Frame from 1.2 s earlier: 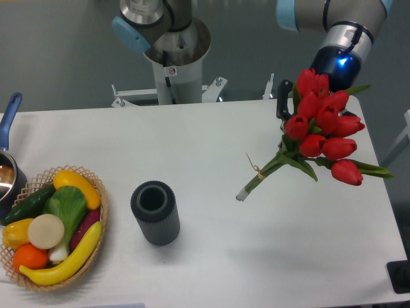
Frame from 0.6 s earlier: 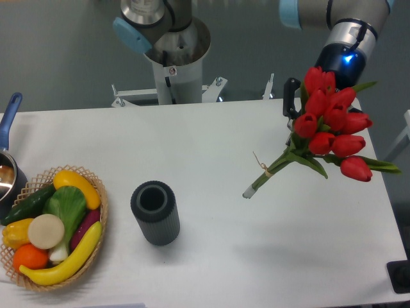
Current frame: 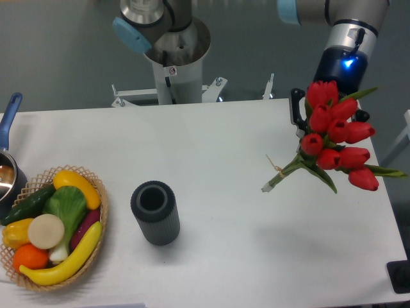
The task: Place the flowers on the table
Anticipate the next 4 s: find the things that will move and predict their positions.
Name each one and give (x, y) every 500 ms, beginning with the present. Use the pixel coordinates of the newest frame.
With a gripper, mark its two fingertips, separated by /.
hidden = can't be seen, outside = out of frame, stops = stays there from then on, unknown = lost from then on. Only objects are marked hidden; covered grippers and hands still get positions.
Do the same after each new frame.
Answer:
red tulip bouquet: (331, 144) (317, 161) (303, 178) (289, 194) (277, 205) (264, 217) (248, 211) (245, 209) (245, 209)
gripper: (321, 159)/(299, 152) (313, 172)/(293, 167) (306, 180)/(289, 175) (300, 190)/(285, 184) (286, 206)/(273, 200) (276, 211)/(263, 203) (286, 211)/(254, 194) (312, 194)/(275, 178) (332, 159)/(297, 137)

